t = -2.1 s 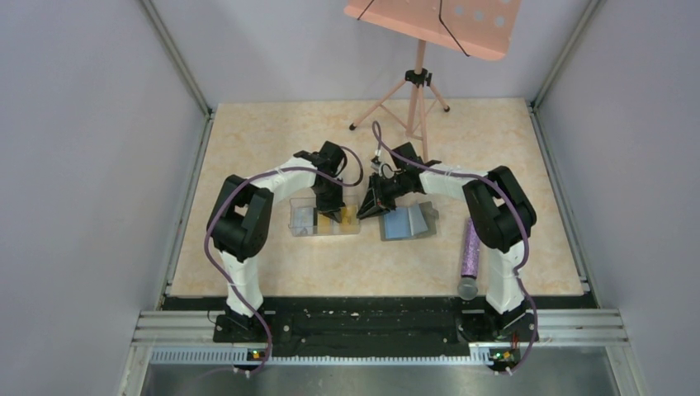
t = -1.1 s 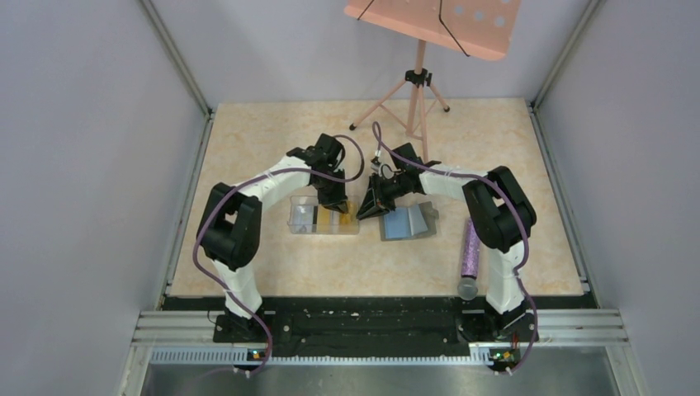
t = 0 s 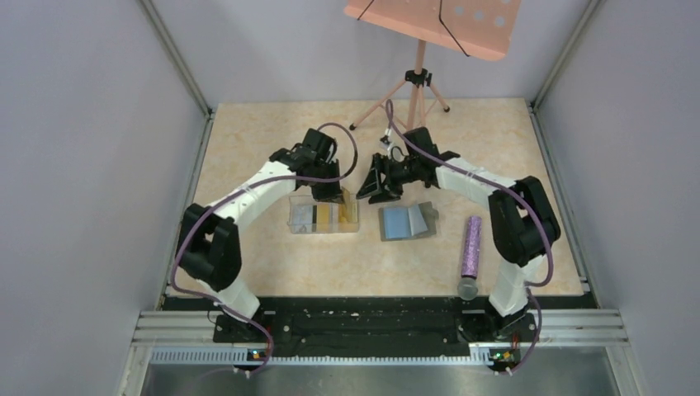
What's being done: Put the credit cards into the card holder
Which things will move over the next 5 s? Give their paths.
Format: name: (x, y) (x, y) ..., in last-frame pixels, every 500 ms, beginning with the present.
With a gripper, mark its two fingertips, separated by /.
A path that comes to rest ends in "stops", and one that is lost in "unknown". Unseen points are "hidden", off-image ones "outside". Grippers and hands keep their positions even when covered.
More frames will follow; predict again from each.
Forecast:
clear plastic card tray: (324, 214) (324, 214) (324, 214) (324, 214) (324, 214) (320, 215) (311, 215) stops
gold credit card: (346, 203) (368, 189) (382, 185) (385, 188) (397, 203) (409, 213) (416, 216) (415, 218) (412, 220) stops
gold credit card: (345, 216) (345, 216) (345, 216) (345, 216) (345, 216) (341, 216) (333, 216) stops
robot's left gripper: (343, 201)/(343, 201) (365, 190)/(365, 190) (377, 182)/(377, 182) (376, 184)/(378, 183) (372, 199)/(377, 198) (355, 215)/(359, 215) (355, 219)/(360, 219) (370, 221)/(373, 221) (373, 231)/(376, 231) stops
robot's right gripper: (358, 197)/(368, 201) (388, 184)/(394, 189) (388, 186)/(388, 188) (386, 187)/(386, 187) (400, 203)/(400, 203) (412, 219)/(412, 219) (421, 217)/(421, 217) (418, 219)/(418, 219) (414, 218)/(414, 218) stops

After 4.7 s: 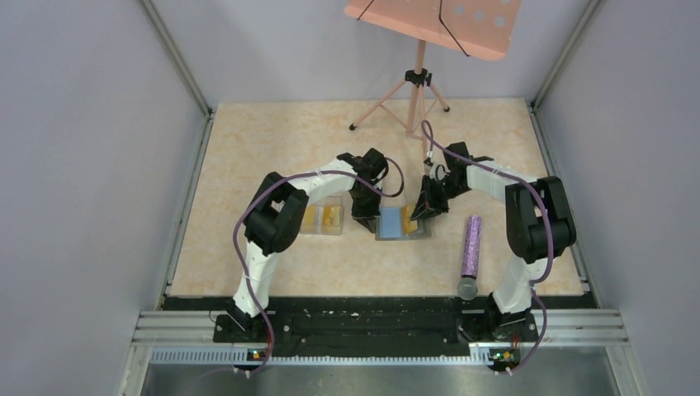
gold credit card: (410, 220) (409, 221) (407, 222) (405, 223) (403, 222) (401, 221) (396, 223) stops
robot's right gripper: (412, 219)/(412, 219) (412, 220)/(412, 220) (410, 223)/(410, 223) (408, 223)/(408, 223) (406, 221)/(406, 221) (404, 223)/(404, 223) (396, 224)/(399, 225) (388, 223)/(396, 226) (390, 224)/(403, 227) (395, 227)/(399, 228) (389, 220)/(403, 223)

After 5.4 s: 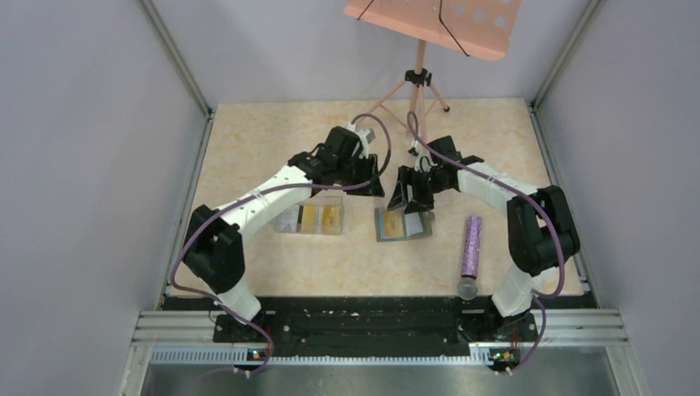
grey card holder with blue sleeves: (405, 223) (405, 223) (405, 223) (406, 223) (405, 224) (404, 224) (403, 224) (402, 224) (392, 225) (382, 224) (382, 224)
robot's left gripper: (373, 193)/(383, 193) (330, 192)/(337, 187) (365, 200)/(373, 197) (379, 220)/(388, 217) (380, 217)/(388, 214) (384, 217)/(392, 214) (382, 222)/(389, 220) (390, 218)/(390, 218) (380, 218)/(380, 218) (378, 218)/(385, 217) (394, 226)/(402, 224)
robot's right gripper: (390, 208)/(405, 211) (395, 201)/(410, 206) (396, 207)/(404, 208) (404, 227)/(406, 228) (405, 228)/(405, 228) (405, 228)/(405, 228) (404, 228)/(404, 228) (403, 229)/(403, 229) (398, 228)/(402, 229) (396, 211)/(400, 213) (402, 195)/(408, 199)

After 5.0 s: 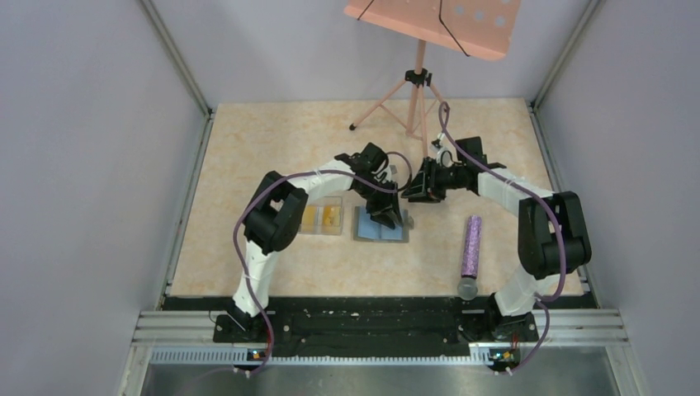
robot's left gripper: (394, 226)/(402, 224) (387, 203)/(394, 200) (324, 193)/(330, 188) (316, 218)/(323, 215) (318, 221)/(323, 219) (326, 219)/(326, 219) (326, 216)/(326, 216) (326, 216)/(330, 215) (325, 220)/(329, 220) stops
robot's right gripper: (402, 195)/(408, 199) (401, 198)/(408, 202) (367, 200)/(375, 203) (346, 210)/(357, 214) (340, 213)/(348, 216) stops

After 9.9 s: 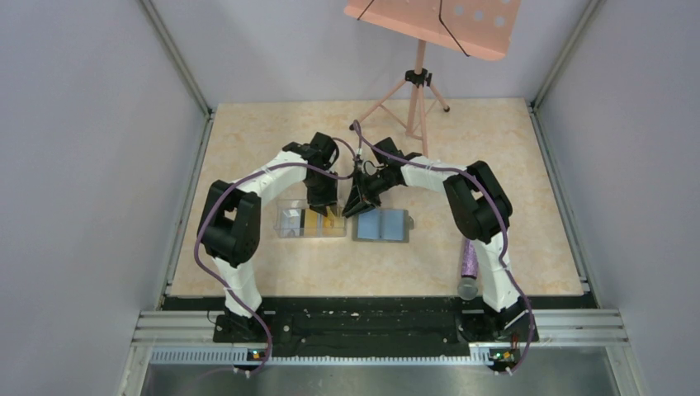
gold credit card: (332, 219) (333, 219) (334, 219) (334, 219) (335, 218) (336, 218) (333, 213) (335, 194) (356, 191) (361, 191) (356, 197)
robot's left gripper: (327, 215)/(335, 214) (322, 223)/(329, 223) (327, 224)/(327, 224) (328, 220)/(328, 220) (337, 215)/(340, 214) (338, 217)/(339, 217) (333, 211)/(333, 211) (335, 199)/(335, 199) (357, 193)/(357, 193) (356, 193)/(356, 193) (351, 198)/(351, 198)
robot's right gripper: (344, 216)/(345, 217) (344, 215)/(345, 216) (344, 215)/(345, 216) (344, 216)/(346, 216) (345, 216)/(346, 216) (345, 215)/(346, 216) (342, 208)/(352, 212) (362, 184)/(373, 189) (361, 188)/(364, 192) (359, 192)/(359, 192) (369, 195)/(375, 198)

